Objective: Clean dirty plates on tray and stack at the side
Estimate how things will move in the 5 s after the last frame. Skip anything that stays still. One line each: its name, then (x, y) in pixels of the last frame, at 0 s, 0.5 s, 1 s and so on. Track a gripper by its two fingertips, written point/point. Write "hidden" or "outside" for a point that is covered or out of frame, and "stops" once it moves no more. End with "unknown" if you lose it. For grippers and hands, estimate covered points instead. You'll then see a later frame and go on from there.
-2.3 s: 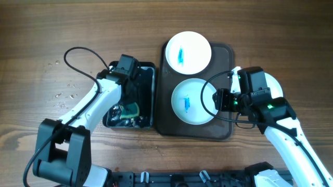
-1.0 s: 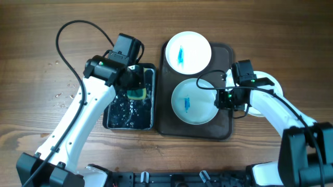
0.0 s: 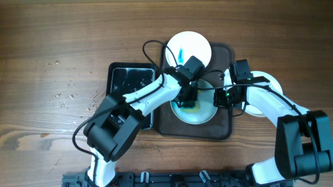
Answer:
green and yellow sponge: (189, 103) (195, 105) (197, 106) (185, 108) (180, 97) (181, 99) (182, 102) (167, 105) (143, 108) (128, 108) (127, 107)
pale blue plate: (194, 101) (194, 101) (194, 101) (193, 101) (194, 96) (194, 98) (194, 100) (193, 100) (193, 100) (194, 100) (171, 96)
robot's left gripper: (189, 98)/(189, 98) (178, 92)/(178, 92) (203, 108)/(203, 108) (179, 105)/(179, 105) (184, 88)/(184, 88) (205, 96)/(205, 96) (190, 107)/(190, 107) (174, 98)/(174, 98) (126, 89)/(126, 89) (120, 105)/(134, 102) (87, 93)/(111, 78)
robot's right gripper: (216, 103)/(217, 103) (215, 104)/(215, 104) (217, 104)/(217, 104) (215, 104)/(215, 104) (217, 103)/(217, 103) (217, 103)/(217, 103) (216, 104)/(216, 104) (216, 104)/(216, 104) (216, 104)/(216, 104) (217, 102)/(217, 103) (208, 87)/(208, 87)

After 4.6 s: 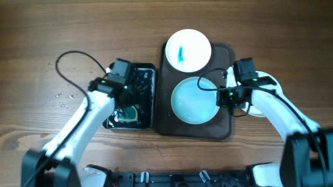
pale blue plate: (195, 100) (165, 95) (139, 88) (132, 79) (130, 78) (130, 78) (131, 78) (131, 78) (132, 78) (163, 69) (202, 58)
robot's left gripper: (118, 102)/(135, 97) (79, 95)/(101, 78) (72, 104)/(94, 85) stops
robot's right gripper: (219, 101)/(219, 101) (198, 86)/(198, 86) (162, 80)/(162, 80) (154, 70)/(154, 70) (147, 71)/(147, 71) (147, 70)/(147, 70) (147, 70)/(147, 70) (147, 70)/(147, 70) (148, 70)/(148, 70) (149, 72)/(149, 72) (172, 64)/(173, 64)

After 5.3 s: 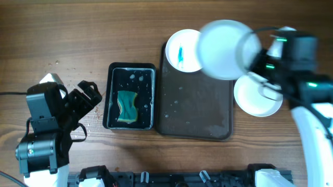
pale blue plate: (228, 50) (258, 79) (258, 94) stops
white plate: (188, 50) (188, 50) (188, 50) (188, 50) (192, 52) (196, 69) (191, 105) stops
robot's left gripper: (72, 104)/(94, 85) (72, 104)/(94, 85) (72, 104)/(94, 85) (72, 104)/(94, 86) (72, 104)/(94, 86) (72, 104)/(94, 86) (72, 104)/(94, 85) (105, 104)/(126, 91) (128, 117)/(132, 116) (121, 105)/(135, 99) (122, 99)/(129, 97)
robot's right gripper: (257, 60)/(257, 60) (282, 103)/(282, 103) (249, 67)/(261, 71) (212, 56)/(222, 55) (208, 53)/(208, 53) (227, 73)/(227, 73) (212, 102)/(217, 103) (216, 100)/(224, 100) (213, 103)/(220, 104) stops

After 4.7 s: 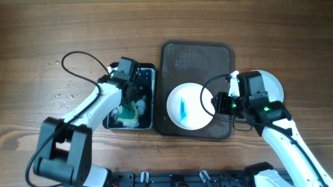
green and yellow sponge: (128, 110) (126, 110) (126, 112) (158, 97) (178, 95) (184, 102) (192, 94) (188, 92) (183, 89) (196, 100) (170, 96)
white plate: (191, 106) (191, 106) (191, 106) (191, 106) (190, 105) (189, 100) (190, 95) (191, 93) (192, 92) (192, 94) (190, 96)
robot's left gripper: (124, 97)/(131, 94) (115, 96)/(133, 90) (126, 109)/(126, 109) (149, 77)/(149, 77) (187, 100)/(187, 100) (166, 94)/(166, 94) (204, 98)/(204, 98) (176, 99)/(176, 99) (179, 86)/(179, 86) (205, 101)/(205, 101) (175, 97)/(175, 97)
robot's right gripper: (212, 101)/(219, 102) (212, 101)/(219, 102) (212, 100)/(219, 101) (216, 102)/(224, 103) (210, 103)/(210, 103) (208, 103)/(208, 103) (212, 102)/(212, 102) stops

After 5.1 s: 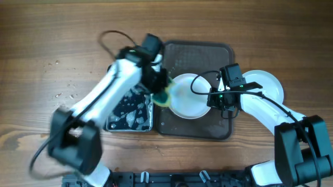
green and yellow sponge: (163, 95) (124, 110) stops
white plate: (189, 96) (189, 96) (167, 90) (138, 82) (137, 82) (137, 83) (136, 77) (151, 70) (228, 59) (258, 89) (259, 92)
robot's left gripper: (166, 92)/(166, 92) (123, 104)/(125, 103) (87, 88)/(111, 73) (75, 96)/(96, 77) stops
robot's right gripper: (211, 103)/(212, 103) (211, 103)/(211, 103) (192, 82)/(192, 82) (159, 68)/(159, 68) (156, 68)/(156, 68) (149, 73)/(149, 73) (149, 73)/(149, 73) (167, 61)/(168, 61) (249, 60)/(249, 60) (272, 99)/(278, 109) (226, 105)/(242, 98)

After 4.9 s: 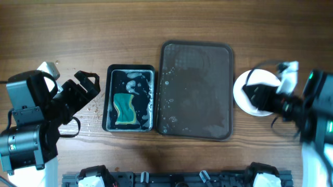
robot's left gripper: (75, 96)/(97, 77) (75, 96)/(97, 77) (75, 96)/(97, 77) (75, 96)/(97, 77) (75, 96)/(97, 77) (93, 84)/(120, 88) (102, 99)/(126, 101) stops
robot's right gripper: (238, 91)/(249, 92) (223, 114)/(245, 106) (229, 112)/(258, 101) (225, 102)/(252, 93) stops

